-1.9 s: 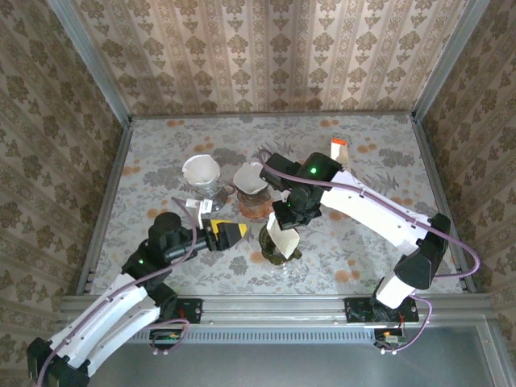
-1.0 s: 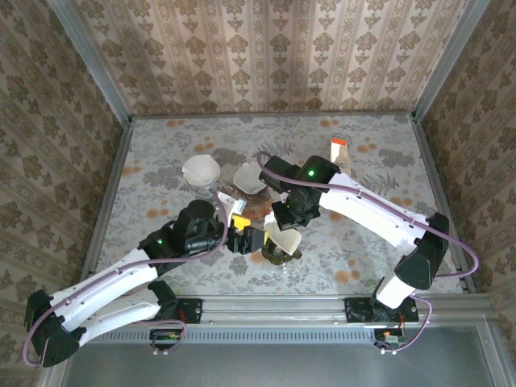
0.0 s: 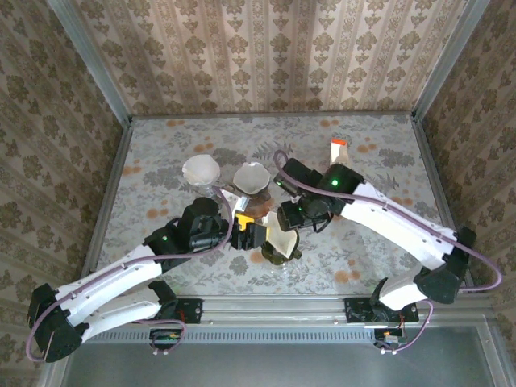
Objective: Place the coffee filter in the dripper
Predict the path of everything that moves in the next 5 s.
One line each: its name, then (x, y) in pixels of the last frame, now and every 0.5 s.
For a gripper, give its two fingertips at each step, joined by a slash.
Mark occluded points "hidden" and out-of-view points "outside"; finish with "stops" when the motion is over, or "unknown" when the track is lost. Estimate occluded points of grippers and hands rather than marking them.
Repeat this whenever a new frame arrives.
robot's left gripper: (253, 221)/(268, 230) (254, 223)/(269, 231) (252, 222)/(269, 229) (253, 224)/(266, 229) (252, 230)/(262, 234) (252, 233)/(262, 236) stops
robot's right gripper: (286, 223)/(302, 218) (292, 227)/(297, 225) (290, 229)/(291, 229) (292, 228)/(293, 228) (292, 227)/(293, 227) (285, 231)/(300, 222) (280, 234)/(301, 225) (277, 240)/(297, 231) (276, 239)/(295, 231) (275, 239)/(294, 230) (278, 231)/(299, 223)

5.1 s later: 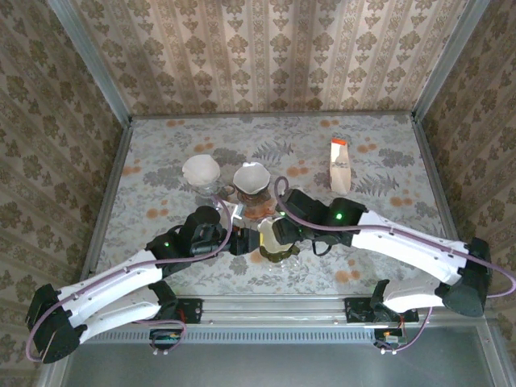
robot's right gripper: (280, 229)/(301, 221) (292, 233)/(310, 227) (286, 234)/(307, 226) (276, 232)/(298, 223) (274, 233)/(295, 225) (274, 232)/(295, 224) (281, 222)/(303, 215) (285, 222)/(307, 215) (280, 238)/(301, 230) (276, 240)/(296, 231) (273, 240)/(293, 229)

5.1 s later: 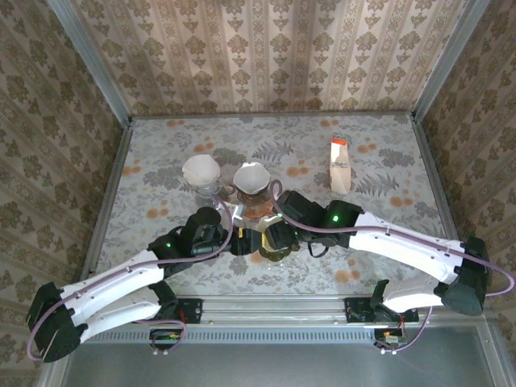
robot's left gripper: (253, 234)/(264, 237) (253, 235)/(264, 237) (254, 235)/(264, 237) (254, 234)/(264, 237) (251, 233)/(266, 237) (246, 228)/(263, 233) (204, 202)/(226, 207) (159, 190)/(175, 182) (168, 194)/(173, 183) (174, 194)/(177, 189) (187, 183)/(187, 183)
robot's right gripper: (272, 235)/(293, 225) (277, 228)/(297, 220) (289, 224)/(310, 218) (290, 226)/(312, 219) (289, 229)/(310, 222) (289, 226)/(311, 219) (289, 212)/(313, 204) (294, 212)/(318, 204) (299, 214)/(323, 206) (304, 215)/(329, 207) (313, 214)/(337, 206)

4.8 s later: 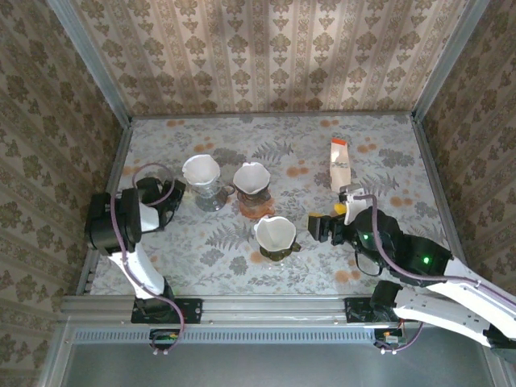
robot's left gripper: (183, 187)/(184, 184) (194, 182)/(194, 181) (201, 179)/(201, 179) (206, 179)/(206, 179) (196, 185)/(196, 185) (170, 187)/(171, 185) (139, 173)/(163, 159) (148, 192)/(176, 187) (148, 185)/(176, 181) stops
robot's right gripper: (311, 214)/(335, 206) (314, 214)/(338, 207) (316, 215)/(340, 207) (318, 215)/(343, 208) (320, 215)/(344, 208) (321, 214)/(346, 208) (321, 211)/(352, 205) (328, 206)/(361, 203) (332, 205)/(365, 203) (334, 205)/(367, 204) (344, 182)/(379, 183)

